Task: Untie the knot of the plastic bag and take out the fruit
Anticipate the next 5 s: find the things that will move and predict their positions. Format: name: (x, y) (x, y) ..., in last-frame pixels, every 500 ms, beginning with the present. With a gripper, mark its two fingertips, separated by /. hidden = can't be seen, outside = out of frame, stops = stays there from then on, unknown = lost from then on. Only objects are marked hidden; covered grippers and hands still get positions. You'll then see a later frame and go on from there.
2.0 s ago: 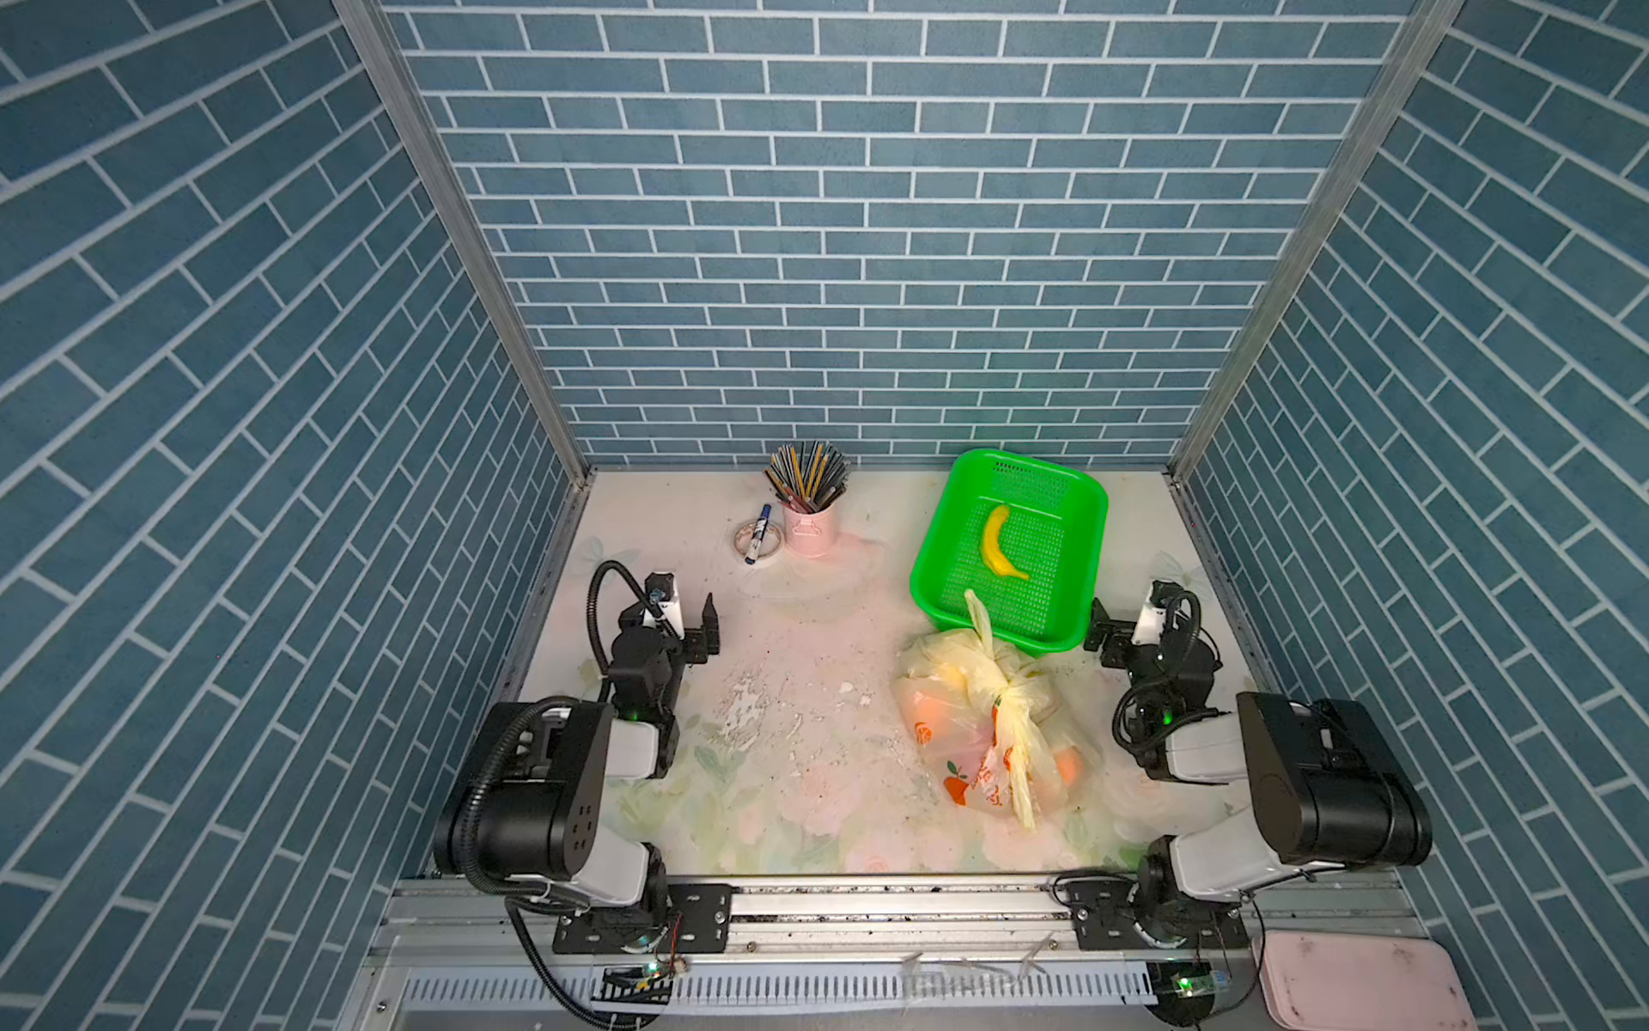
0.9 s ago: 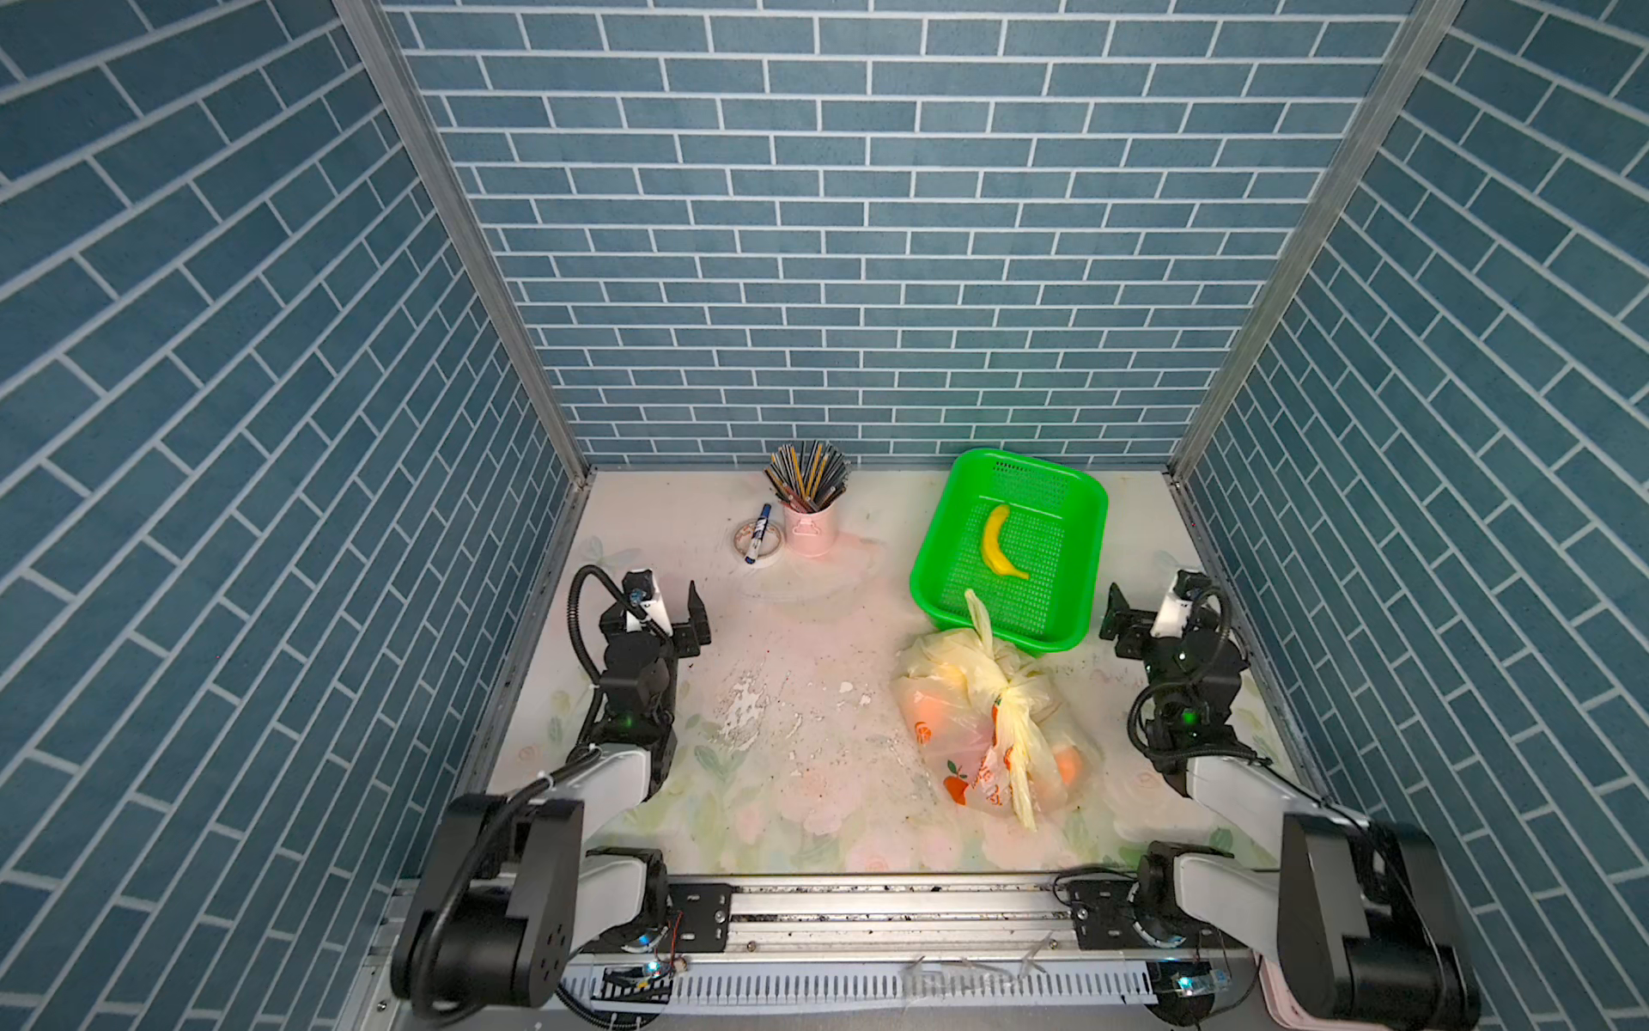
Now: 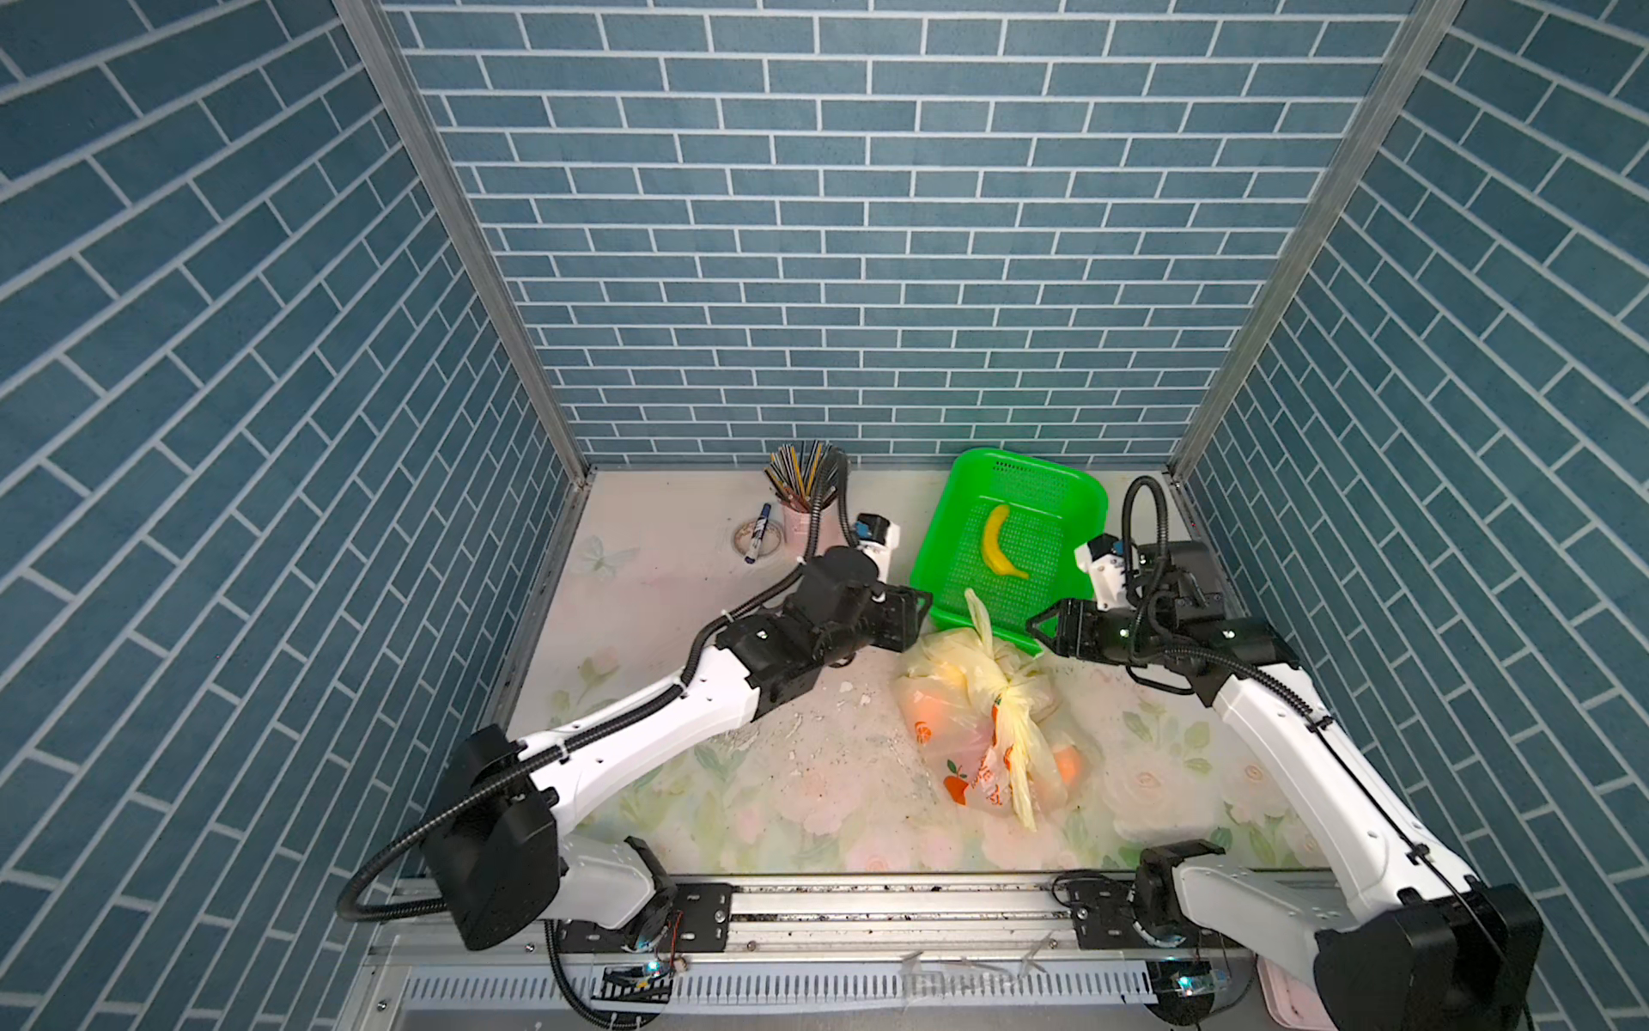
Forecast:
yellowish plastic bag: (992, 722) (992, 722) (994, 724) (997, 722) (991, 717) (984, 710) (982, 709) (982, 713) (978, 722) (975, 721) (959, 697)
robot's left gripper: (898, 591)/(928, 597) (958, 651)/(1001, 671) (971, 675)/(1002, 689) (994, 686)/(995, 686) (957, 661)/(958, 661) (896, 635)/(896, 635) (866, 618)/(891, 623) (909, 590)/(951, 616) (932, 621)/(965, 649) (938, 635)/(943, 638) (899, 592)/(901, 593)
robot's right gripper: (1027, 624)/(1055, 630) (1016, 697)/(1044, 706) (1012, 710)/(1016, 711) (1013, 701)/(1014, 701) (1030, 687)/(1031, 688) (1056, 682)/(1057, 683) (1061, 656)/(1081, 665) (1020, 653)/(1050, 658) (1005, 686)/(1022, 687) (1012, 688)/(1013, 688) (1024, 662)/(1024, 662)

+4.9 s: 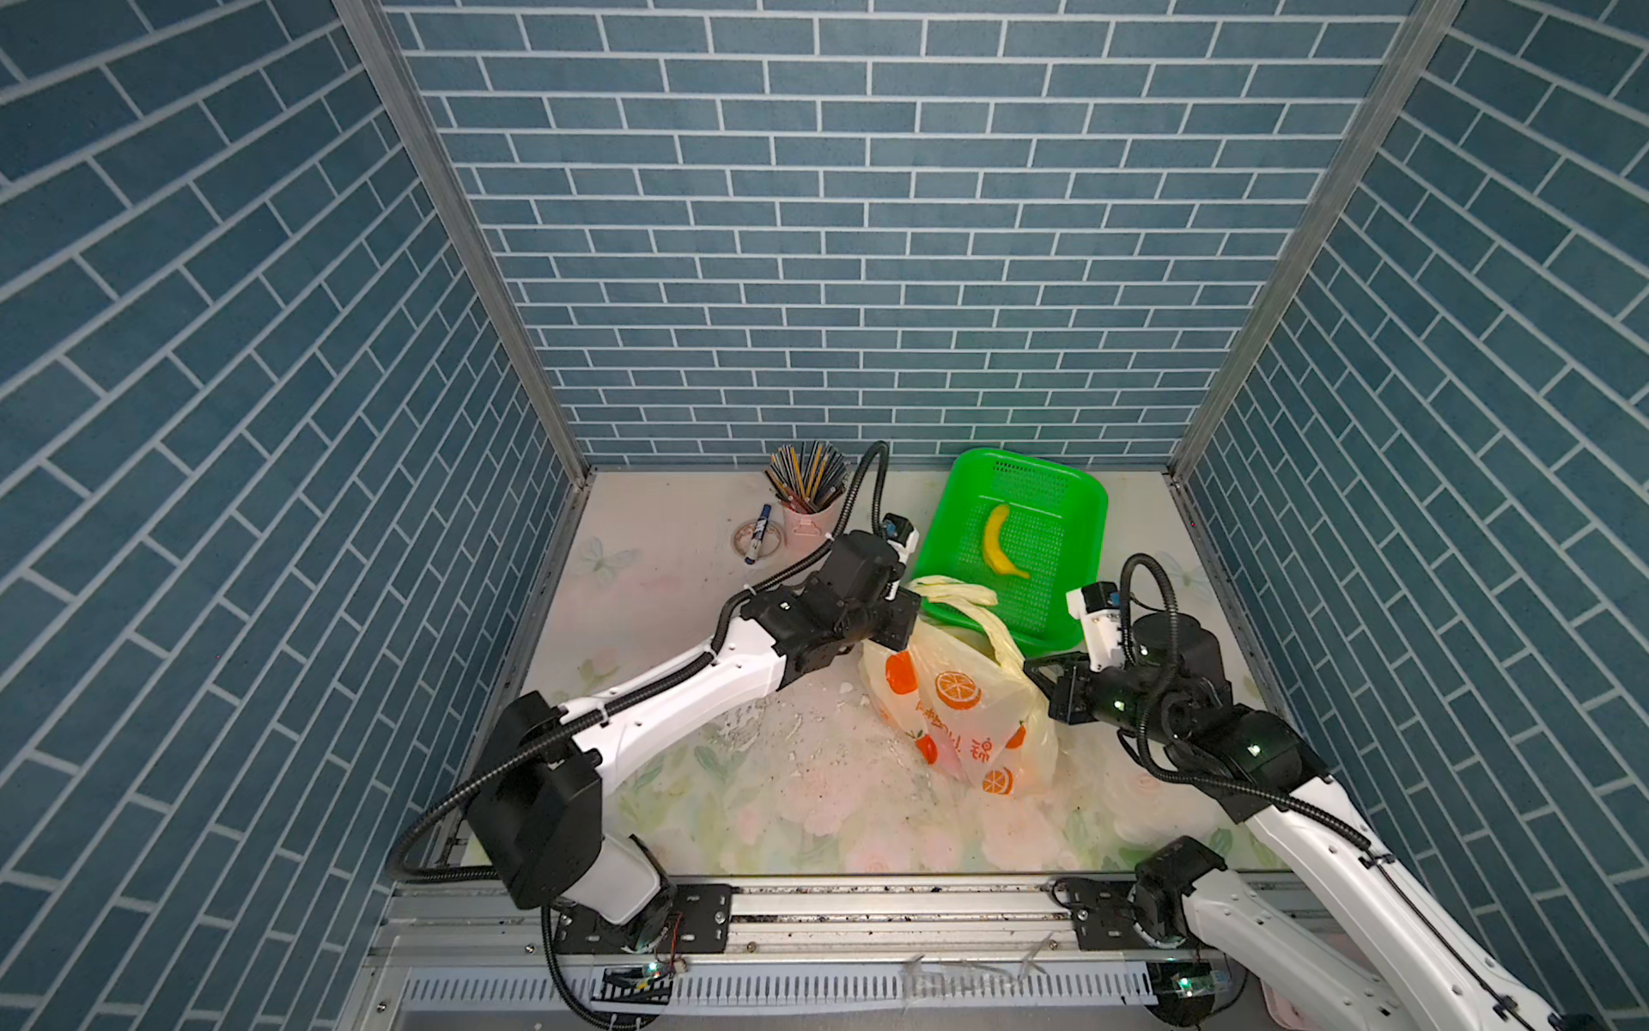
yellowish plastic bag: (964, 699) (928, 686) (908, 678) stops
robot's left gripper: (909, 600)/(910, 600) (884, 558)/(886, 558) (894, 537)/(903, 538) (859, 538)/(880, 538) (867, 601)/(889, 598) (884, 618)/(917, 615) (905, 621)/(906, 621) (890, 610)/(891, 610) (857, 612)/(858, 612) (861, 614)/(861, 614) (853, 615)/(872, 615)
robot's right gripper: (1024, 667)/(1025, 667) (982, 671)/(982, 671) (905, 730)/(911, 724) (944, 660)/(968, 644) (969, 587)/(997, 591) (921, 609)/(953, 615) (912, 614)/(921, 617) (941, 610)/(942, 610) (938, 607)/(958, 612) (851, 637)/(872, 632) (867, 651)/(877, 648)

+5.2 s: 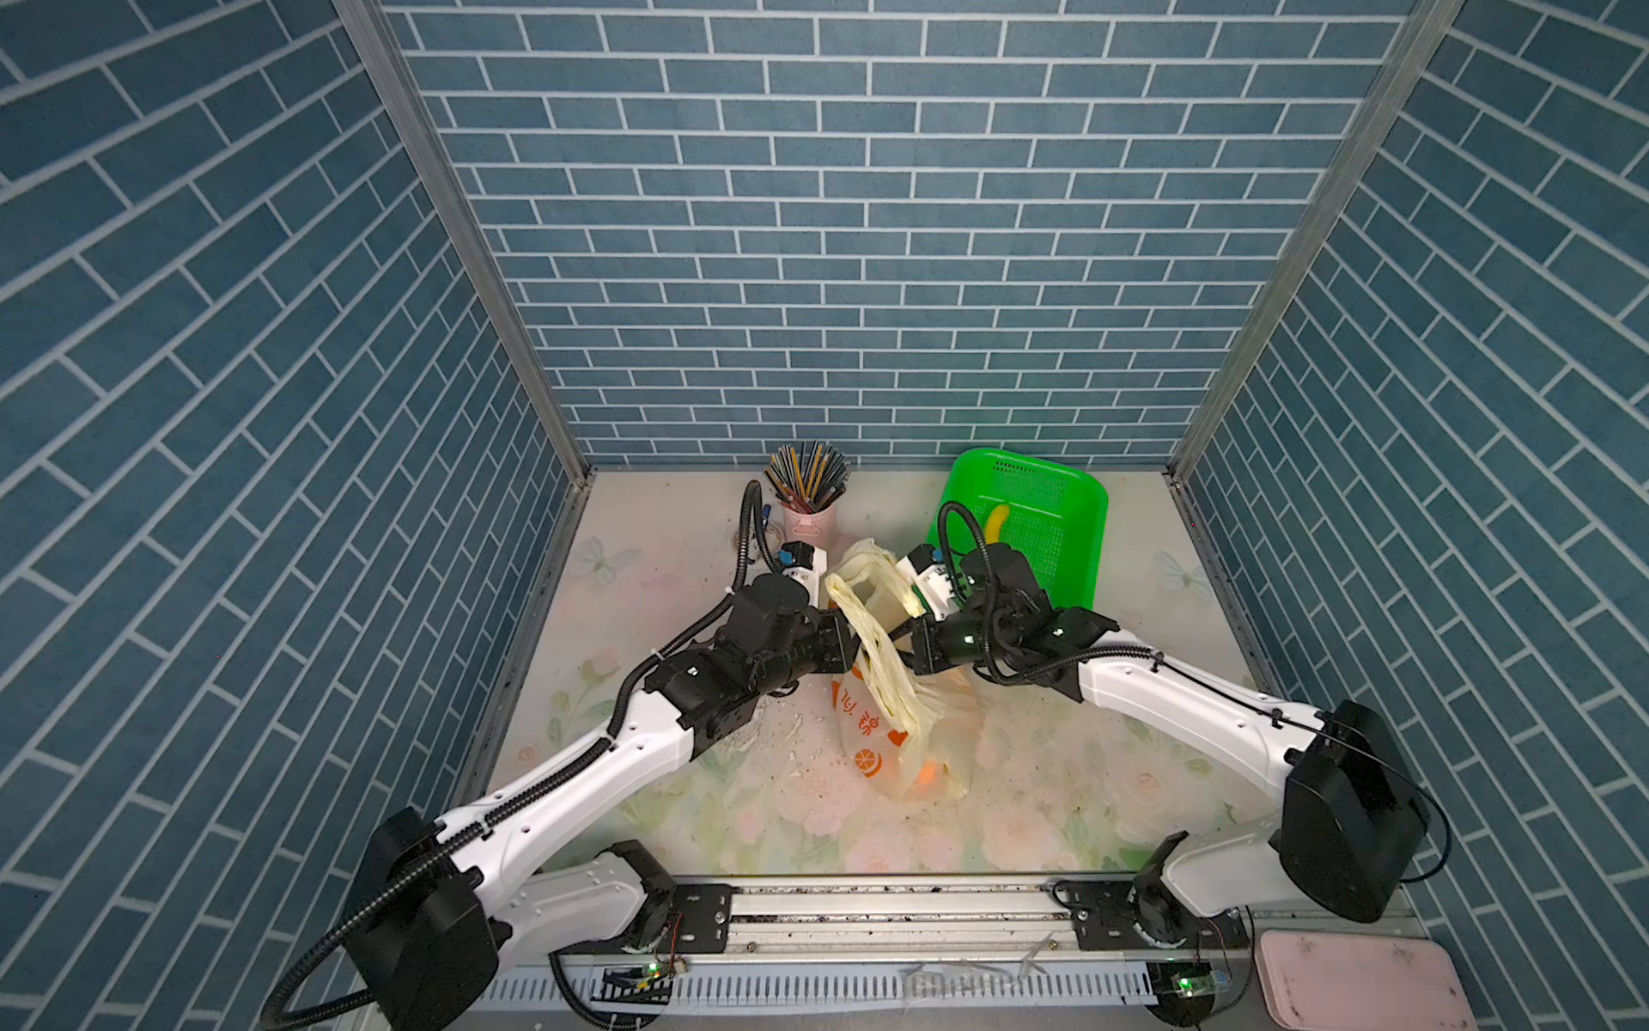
robot's left gripper: (850, 622)/(868, 621) (836, 624)/(855, 623) (842, 625)/(843, 625) (844, 628)/(845, 628) (837, 626)/(837, 626) (803, 623)/(804, 623) (755, 612)/(756, 612) (750, 574)/(781, 584) (887, 631)/(903, 673) (901, 662)/(904, 672) (919, 526)/(920, 527)
robot's right gripper: (875, 648)/(878, 647) (905, 631)/(908, 631) (863, 613)/(903, 615) (837, 597)/(888, 611) (852, 604)/(884, 609) (920, 632)/(921, 632) (988, 627)/(989, 627) (971, 607)/(997, 613) (970, 624)/(1000, 630) (972, 627)/(1000, 633) (902, 641)/(937, 629)

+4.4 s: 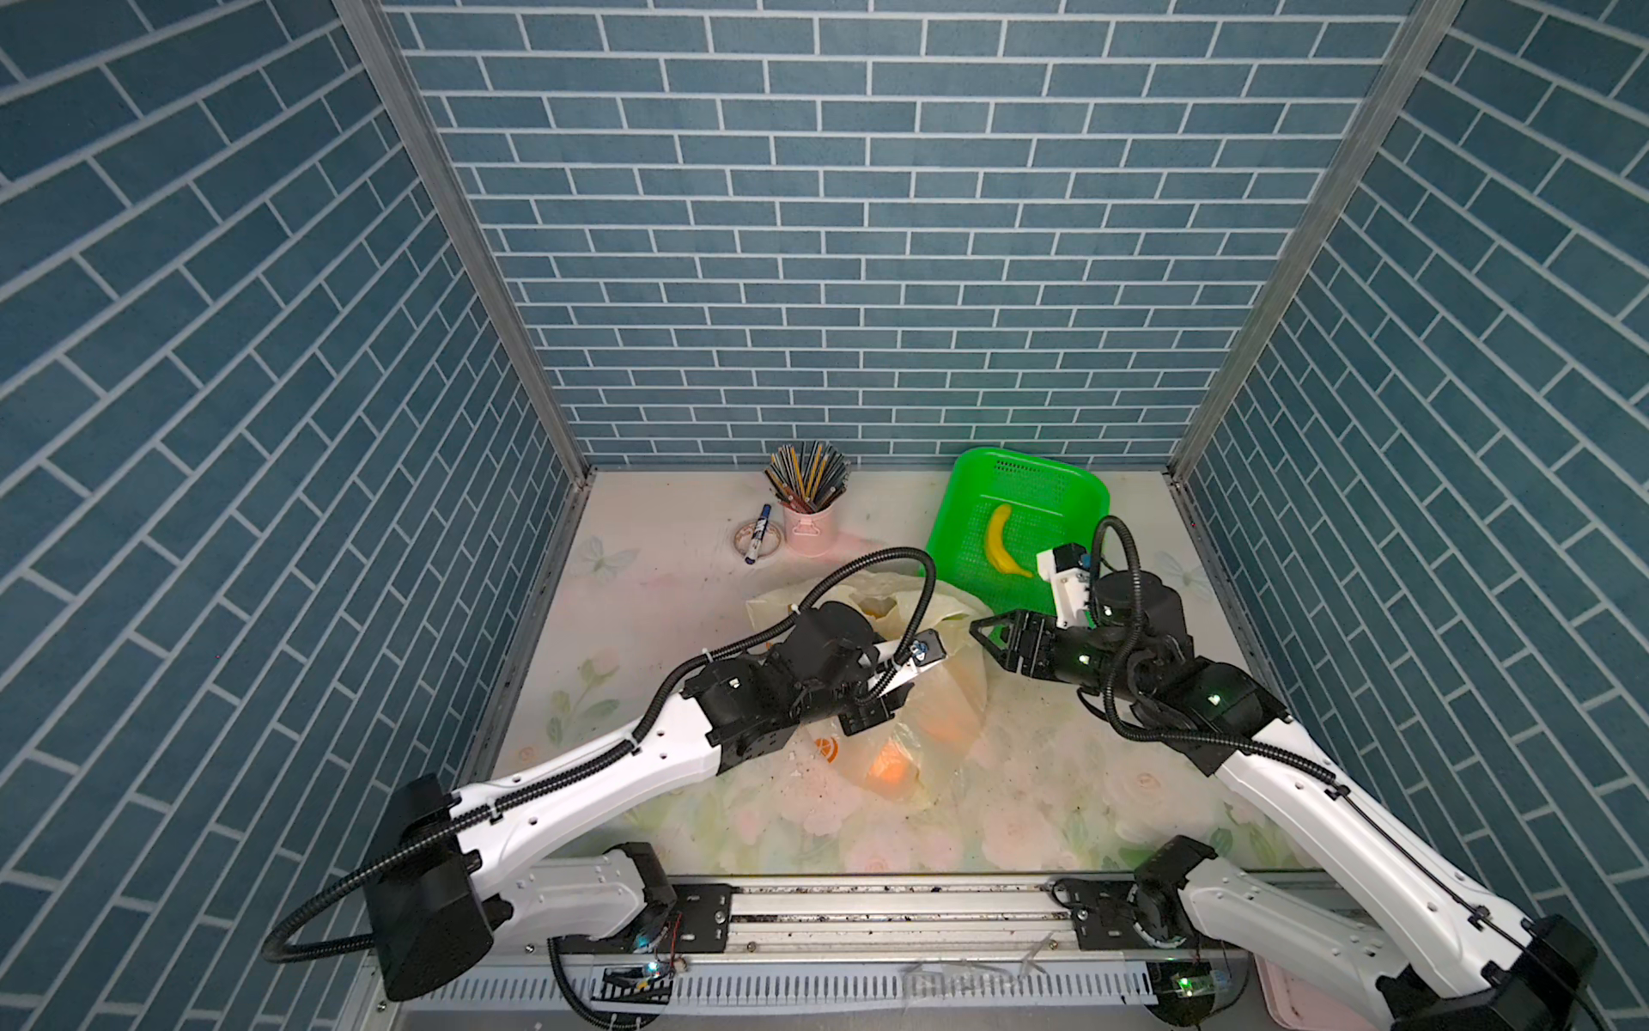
yellowish plastic bag: (881, 680) (878, 668) (874, 655) (871, 645) (872, 649) (873, 652) (884, 652) (886, 675) (884, 693) (884, 686) (889, 680)
robot's left gripper: (900, 654)/(911, 686) (922, 553)/(922, 554) (922, 508)/(923, 509) (907, 448)/(908, 449) (898, 465)/(917, 471) (829, 477)/(876, 488) (806, 578)/(850, 586) (812, 640)/(852, 648) (806, 688)/(833, 691) (792, 667)/(827, 670) (871, 645)/(911, 656)
robot's right gripper: (972, 626)/(1001, 633) (919, 644)/(948, 635) (850, 619)/(887, 605) (848, 680)/(849, 679) (881, 764)/(883, 762) (876, 723)/(906, 703) (849, 643)/(885, 630) (875, 701)/(904, 691) (890, 717)/(926, 705) (858, 659)/(898, 655) (900, 674)/(938, 675)

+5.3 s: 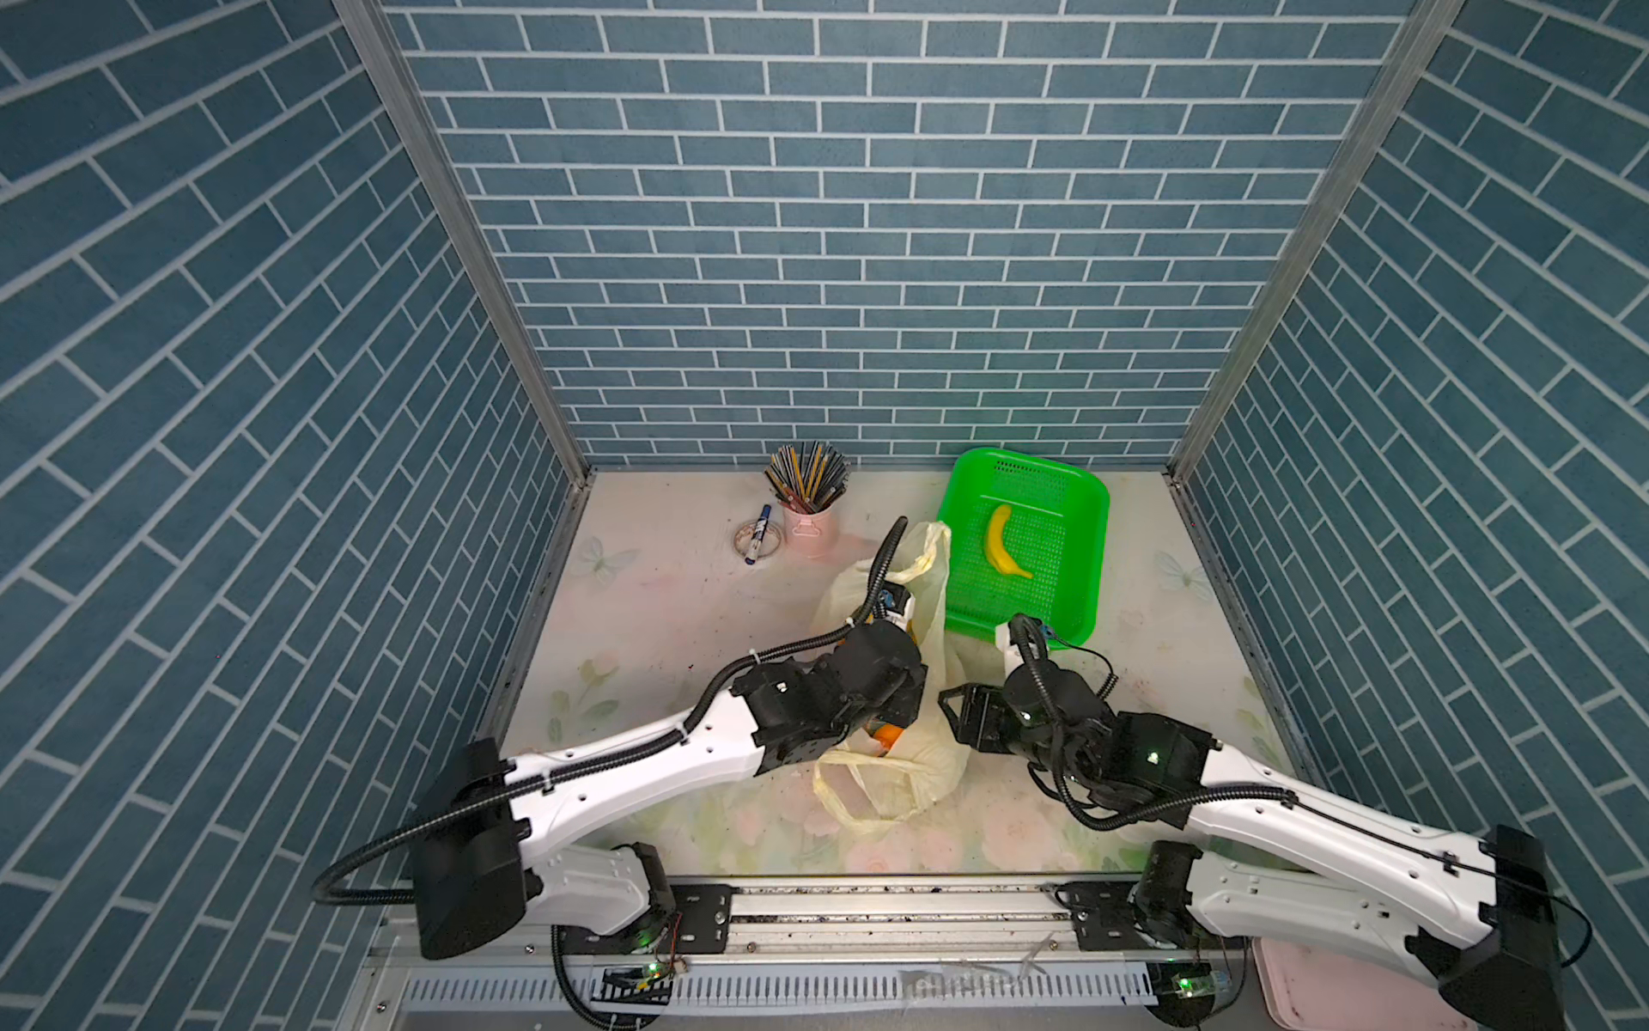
yellowish plastic bag: (891, 680) (889, 650) stops
yellow-orange round fruit: (891, 621) hidden hidden (886, 611) (885, 611) (919, 625) (946, 645) (980, 594) (1005, 549) (989, 541) (972, 543)
robot's left gripper: (886, 657)/(925, 670) (853, 614)/(897, 628) (874, 601)/(913, 615) (869, 603)/(908, 617) (867, 598)/(904, 623) (906, 596)/(932, 642) (944, 625)/(963, 680) (920, 600)/(956, 669) (877, 595)/(927, 642) (879, 611)/(933, 644) (860, 629)/(914, 657)
robot's right gripper: (939, 696)/(977, 701) (947, 695)/(986, 701) (947, 694)/(987, 700) (950, 670)/(992, 678) (943, 639)/(990, 649) (947, 633)/(972, 633) (941, 638)/(953, 637) (969, 587)/(988, 591) (1002, 521)/(1031, 533) (976, 529)/(1007, 539) (952, 533)/(981, 542)

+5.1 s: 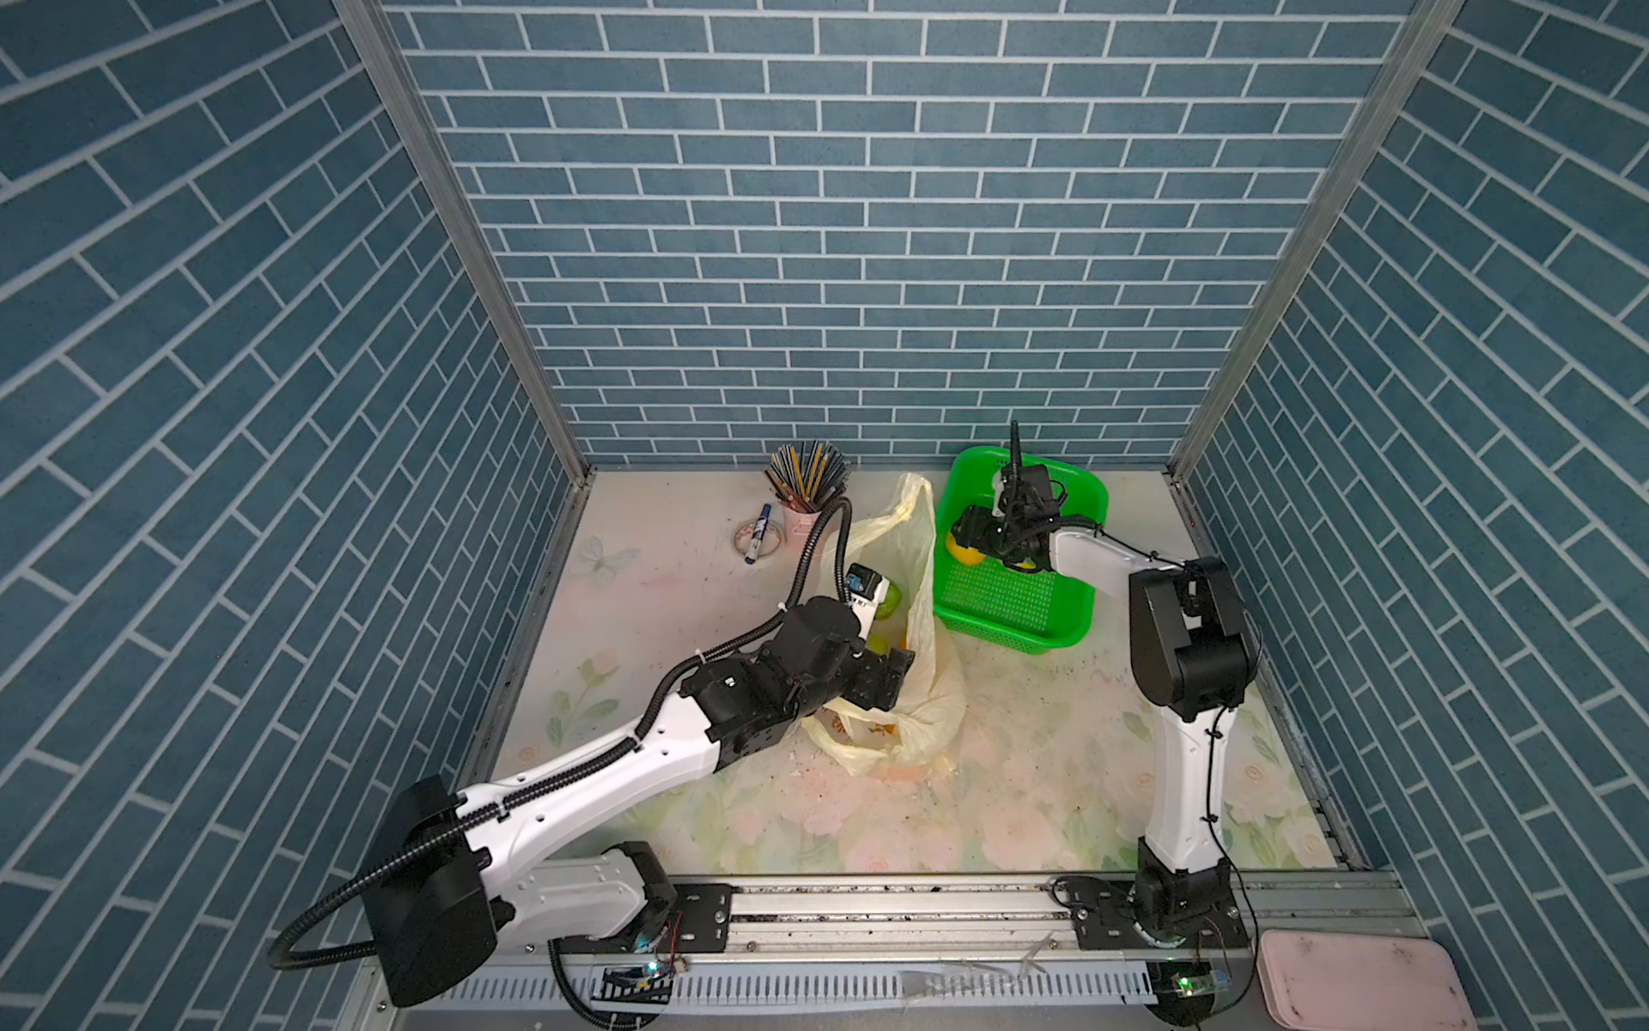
yellowish plastic bag: (884, 644) (884, 644) (884, 652) (882, 663) (877, 676) (877, 683) (874, 687) (878, 690) (893, 678) stops
pink dragon fruit: hidden hidden (879, 691) (876, 694) (868, 697) (873, 693) (876, 703) (882, 702) hidden (907, 668) (905, 664)
robot's left gripper: (858, 630)/(912, 657) (851, 629)/(906, 651) (848, 636)/(902, 650) (826, 686)/(878, 692) (813, 725)/(866, 731) (816, 706)/(872, 710) (832, 701)/(883, 681) (846, 699)/(896, 674) (868, 671)/(918, 650) (866, 664)/(903, 650) (824, 690)/(871, 677)
robot's right gripper: (951, 529)/(981, 539) (960, 515)/(1003, 528) (942, 560)/(985, 560) (878, 658)/(917, 645) (903, 727)/(944, 712) (924, 752)/(965, 734) (911, 747)/(952, 728) (906, 745)/(947, 726) (904, 744)/(945, 725) (918, 705)/(961, 689) (922, 673)/(968, 669)

